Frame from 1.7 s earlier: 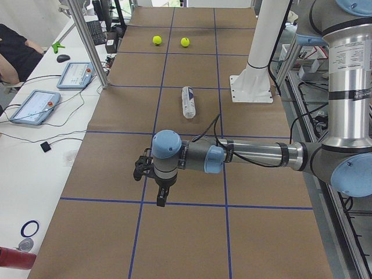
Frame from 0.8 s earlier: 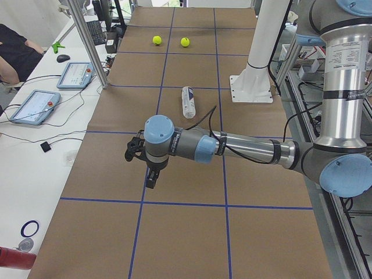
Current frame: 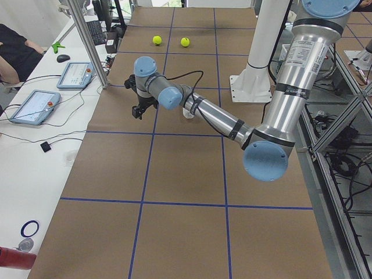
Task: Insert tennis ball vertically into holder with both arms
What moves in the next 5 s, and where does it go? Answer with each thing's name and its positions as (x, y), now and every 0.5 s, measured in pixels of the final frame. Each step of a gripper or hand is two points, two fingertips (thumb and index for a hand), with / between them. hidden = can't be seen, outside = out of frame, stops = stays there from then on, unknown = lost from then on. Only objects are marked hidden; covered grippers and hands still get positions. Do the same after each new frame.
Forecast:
robot's left gripper: (141, 118)/(155, 108) (156, 91)/(170, 84) (167, 84)/(182, 81) (177, 79)/(190, 77) (176, 79)/(190, 79) (175, 83)/(188, 83) (177, 85)/(190, 85) (178, 87)/(191, 87) (179, 89)/(192, 88) (180, 91)/(193, 90) (180, 92)/(193, 92)

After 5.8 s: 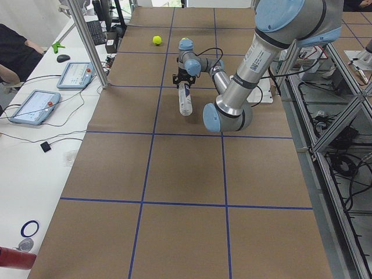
clear tennis ball can: (185, 99) (181, 84) (175, 70) (170, 67) (171, 68) (171, 70) (171, 72) (171, 74) stops
person's hand: outside outside (13, 65)/(16, 71) (36, 63)/(40, 70) (34, 64)/(38, 70) (33, 65)/(36, 69) stops
robot's left gripper: (178, 88)/(189, 88) (173, 69)/(184, 70) (165, 52)/(175, 51) (161, 52)/(171, 49) (161, 60)/(171, 56) (162, 63)/(172, 59) (163, 61)/(173, 56) (163, 63)/(173, 59) (164, 65)/(174, 60) stops

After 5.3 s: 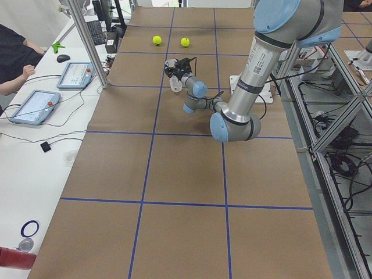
robot's left gripper: (166, 65)/(176, 60) (166, 65)/(176, 61) (166, 66)/(177, 61) (165, 66)/(177, 60) (165, 65)/(178, 59) (165, 60)/(177, 55) (166, 59)/(179, 54) (171, 74)/(184, 69) (171, 83)/(184, 77) (177, 92)/(190, 86) (178, 98)/(191, 92)
robot's right gripper: (181, 9)/(181, 5) (181, 9)/(181, 5) (181, 9)/(181, 5) (180, 9)/(181, 5) (180, 9)/(180, 5) (179, 9)/(180, 5) (179, 8)/(179, 4) (177, 9)/(176, 5) (177, 19)/(176, 14) (179, 26)/(178, 21) (180, 31)/(180, 26)

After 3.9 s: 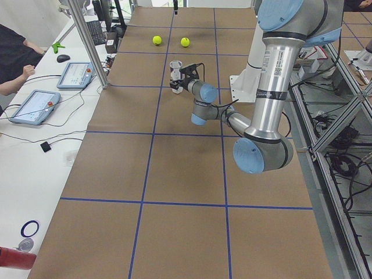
yellow tennis ball: (185, 42) (185, 42) (185, 42) (185, 42) (185, 42) (185, 42) (184, 40) (183, 38) (182, 36) (179, 33) (176, 29)
robot's left gripper: (171, 81)/(184, 75) (174, 90)/(187, 84) (178, 97)/(191, 92) (178, 97)/(191, 92) (178, 97)/(191, 91) (178, 97)/(191, 91) (178, 97)/(191, 91) (178, 97)/(191, 91) (178, 95)/(190, 89) (177, 93)/(189, 88) (175, 88)/(187, 83)
robot's right gripper: (176, 16)/(176, 12) (179, 25)/(178, 20) (180, 29)/(179, 25) (181, 37)/(180, 32) (182, 41)/(181, 36) (185, 44)/(183, 39) (185, 45)/(184, 40) (185, 45)/(184, 42) (182, 37)/(181, 34) (177, 31)/(176, 28) (175, 29)/(174, 27)

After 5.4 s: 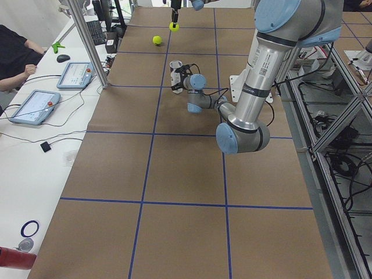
yellow tennis ball: (174, 27) (174, 27) (173, 26) (173, 26) (173, 26) (173, 26) (173, 26) (172, 25) (170, 24) (167, 23) (166, 26)
robot's left gripper: (174, 87)/(186, 82) (175, 86)/(186, 82) (175, 85)/(187, 81) (174, 84)/(185, 79) (173, 83)/(184, 79) (172, 84)/(183, 79) (171, 83)/(182, 78) (169, 83)/(180, 78) stops
robot's right gripper: (174, 29)/(173, 27) (174, 29)/(173, 27) (173, 29)/(172, 26) (173, 28)/(172, 26) (173, 28)/(172, 26) (173, 28)/(172, 26) (173, 28)/(172, 26) (173, 28)/(171, 26) (169, 26)/(168, 25) (166, 24)/(165, 23) (165, 25)/(164, 24)

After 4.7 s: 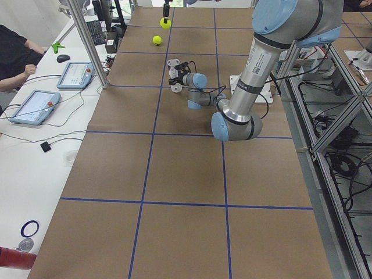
yellow tennis ball: (166, 23) (166, 29) (167, 36) (168, 43) (169, 50) (170, 52) (171, 62) (172, 73) (173, 82) (174, 87) (174, 87)
robot's right gripper: (165, 25)/(164, 23) (165, 28)/(165, 27) (165, 37)/(165, 36) (166, 47)/(165, 46) (168, 52)/(167, 50) (169, 54)/(168, 52) (170, 56)/(169, 53) (171, 56)/(170, 52) (170, 55)/(170, 51) (170, 54)/(170, 51) (168, 52)/(168, 49)

